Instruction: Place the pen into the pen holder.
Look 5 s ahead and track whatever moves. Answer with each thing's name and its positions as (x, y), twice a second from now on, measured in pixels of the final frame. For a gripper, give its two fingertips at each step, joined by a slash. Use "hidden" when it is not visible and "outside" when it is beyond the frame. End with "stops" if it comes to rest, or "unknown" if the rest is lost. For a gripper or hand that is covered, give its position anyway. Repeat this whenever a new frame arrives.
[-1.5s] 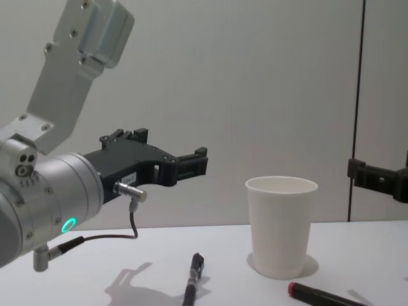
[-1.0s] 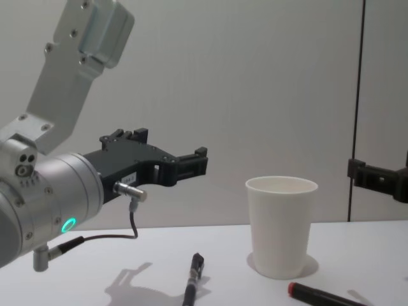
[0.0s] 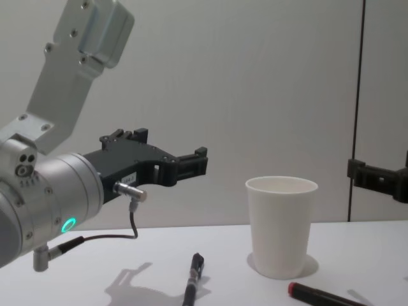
right gripper: (353, 168)/(407, 159) (359, 178)/(407, 169) (364, 189)/(407, 178) (368, 209)/(407, 196) (361, 247)/(407, 226) (349, 279)/(397, 250) (339, 299)/(386, 267) (334, 304)/(377, 276) (329, 305)/(368, 282) (325, 305)/(359, 288) (330, 305)/(358, 289)

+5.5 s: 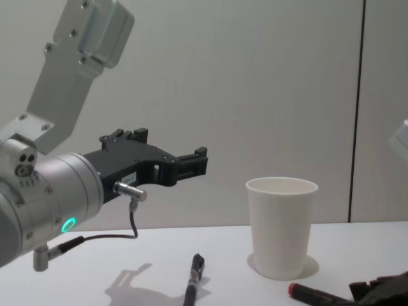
black marker with red ends: (330, 300) (339, 301) (344, 301) (343, 289) (341, 264) (339, 198) (346, 144) (330, 123) (307, 108) (287, 110) (270, 120)
right gripper: (335, 305)/(357, 291) (339, 305)/(355, 293) (342, 305)/(354, 294) (334, 289)/(347, 278) (318, 253)/(331, 244) (313, 181)/(328, 174) (324, 127)/(340, 121) (311, 108)/(327, 102) (291, 96)/(307, 89) (272, 98)/(287, 92) (256, 108)/(270, 102)

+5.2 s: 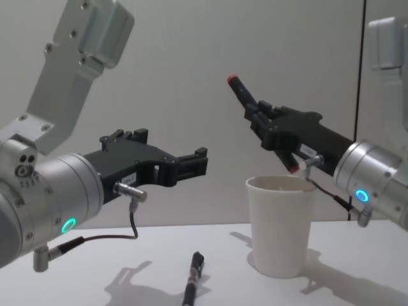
black marker with red ends: (263, 124) (254, 136) (258, 145) (264, 192) (280, 206) (284, 208) stops
right gripper: (249, 112)/(263, 106) (241, 125)/(254, 119) (244, 133)/(257, 126) (238, 135)/(267, 128) (239, 133)/(281, 124) (263, 119)/(310, 113) (284, 115)/(333, 112) (308, 129)/(360, 124) (334, 151)/(389, 144) (351, 165)/(407, 156) (352, 167)/(407, 158)

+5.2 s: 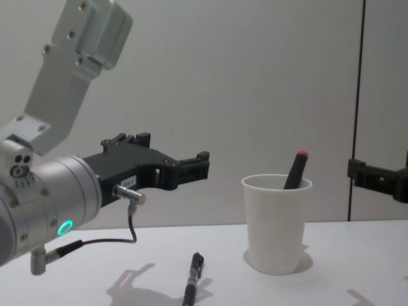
left gripper: (145, 138)/(205, 157) (151, 159)/(211, 178) (160, 182)/(220, 202) (166, 206)/(226, 226) (169, 227)/(229, 248) (166, 244)/(227, 264) (163, 254)/(225, 275) (160, 264)/(222, 285) (161, 269)/(224, 291) (165, 273)/(227, 296) (166, 274)/(228, 298)

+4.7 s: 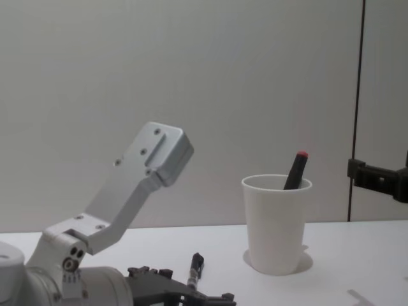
black pen with clear barrel: (193, 283) (193, 283) (193, 283) (193, 283) (193, 283) (193, 283) (193, 283) (193, 283) (193, 283) (197, 285) (201, 287)
left gripper: (166, 274)/(229, 298) (165, 275)/(227, 299) (163, 279)/(225, 300) (165, 282)/(224, 300) (172, 284)/(222, 300) (174, 284)/(219, 299) (176, 285)/(215, 297) (178, 285)/(210, 295) (180, 286)/(207, 294) (183, 287)/(204, 293) (184, 288)/(200, 294)

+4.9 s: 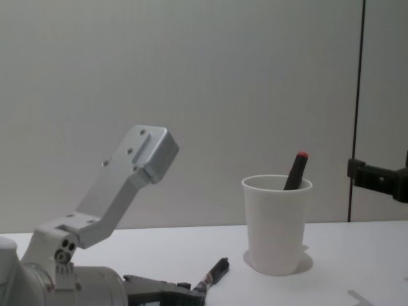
black pen with clear barrel: (201, 287) (197, 286) (181, 272) (147, 233) (116, 183) (124, 143) (171, 115) (228, 104) (271, 105) (290, 109) (296, 112)
left gripper: (186, 288)/(201, 294) (180, 287)/(195, 293) (165, 273)/(179, 278) (131, 235)/(146, 239) (98, 187)/(114, 190) (105, 147)/(121, 151) (151, 119)/(166, 123) (207, 107)/(222, 112) (250, 108)/(265, 112) (268, 111)/(284, 115) (275, 113)/(291, 117)

